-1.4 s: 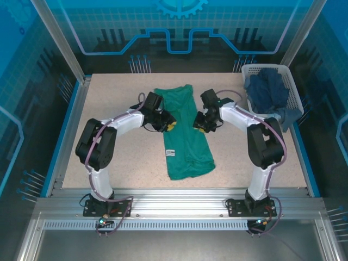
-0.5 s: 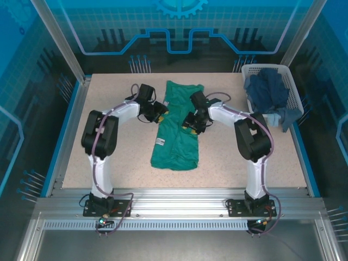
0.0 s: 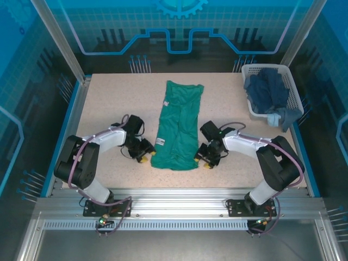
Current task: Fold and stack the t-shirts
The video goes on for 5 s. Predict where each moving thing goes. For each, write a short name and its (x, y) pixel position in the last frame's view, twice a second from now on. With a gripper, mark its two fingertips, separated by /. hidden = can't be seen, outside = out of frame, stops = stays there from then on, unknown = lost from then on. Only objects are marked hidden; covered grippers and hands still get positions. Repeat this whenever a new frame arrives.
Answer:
green t-shirt: (178, 127) (179, 126) (179, 126) (179, 126) (179, 126) (179, 125) (179, 125) (181, 131) (182, 129) (182, 120) (182, 118)
robot's left gripper: (147, 160)/(154, 155) (148, 163)/(154, 159) (155, 163)/(159, 160) (157, 162)/(158, 161) (158, 162)/(159, 161) (160, 161)/(161, 160) (161, 161)/(161, 161) (163, 167)/(163, 167) (165, 159)/(165, 158) (166, 130)/(166, 129) (166, 121)/(166, 121)
robot's right gripper: (197, 160)/(204, 165) (196, 164)/(202, 168) (191, 162)/(198, 167) (194, 163)/(202, 168) (194, 162)/(201, 166) (193, 163)/(196, 165) (191, 162)/(192, 163) (199, 169)/(199, 169) (200, 160)/(200, 160) (199, 136)/(199, 136) (197, 124)/(197, 124)

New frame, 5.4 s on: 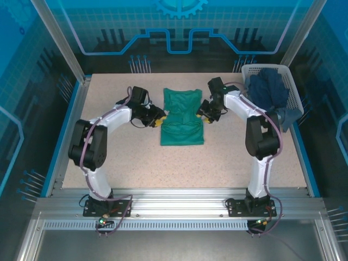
green t-shirt: (182, 118) (182, 118) (182, 118) (182, 118) (183, 118) (182, 117) (182, 119) (183, 121) (183, 123) (183, 133) (182, 141)
robot's left gripper: (162, 122)/(165, 118) (174, 139)/(174, 138) (161, 145)/(165, 141) (160, 148)/(164, 143) (165, 138)/(167, 136) (166, 137)/(166, 137) (165, 135)/(165, 134) (165, 105)/(166, 105) (162, 143)/(162, 143) (163, 154)/(163, 154) (166, 143)/(166, 143)
robot's right gripper: (198, 117)/(204, 121) (188, 139)/(189, 139) (198, 140)/(204, 143) (198, 144)/(204, 148) (197, 139)/(202, 143) (197, 140)/(202, 144) (200, 139)/(200, 139) (202, 116)/(202, 116) (203, 143)/(203, 143) (204, 156)/(204, 156) (203, 146)/(203, 146)

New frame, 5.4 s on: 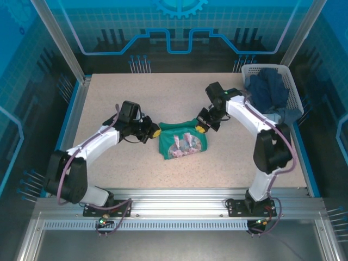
green t-shirt: (182, 140) (178, 127) (179, 126) (180, 125) (181, 125) (181, 125) (162, 116) (128, 98) (118, 90) stops
robot's left gripper: (160, 132)/(160, 131) (159, 115)/(160, 113) (160, 114)/(163, 107) (170, 134)/(174, 128) (179, 144)/(183, 134) (194, 129)/(196, 120) (187, 129)/(188, 122) (139, 104)/(139, 100) (127, 96)/(127, 90) (123, 82)/(124, 65) (111, 113)/(121, 97)
robot's right gripper: (198, 130)/(198, 130) (193, 117)/(193, 117) (196, 111)/(202, 115) (190, 115)/(191, 116) (191, 114)/(193, 116) (201, 100)/(204, 103) (206, 110)/(209, 113) (212, 123)/(215, 127) (214, 126)/(217, 130) (211, 111)/(220, 119) (218, 98)/(233, 107)

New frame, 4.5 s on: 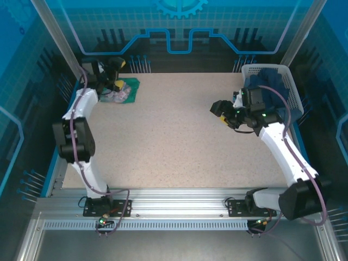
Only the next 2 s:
robot's left gripper: (122, 81)/(124, 64) (110, 114)/(121, 98) (97, 145)/(117, 140) (103, 128)/(122, 124) (108, 122)/(126, 119)
robot's right gripper: (211, 111)/(220, 118) (219, 98)/(233, 107) (234, 137)/(255, 139) (231, 128)/(251, 129) (229, 123)/(248, 122)

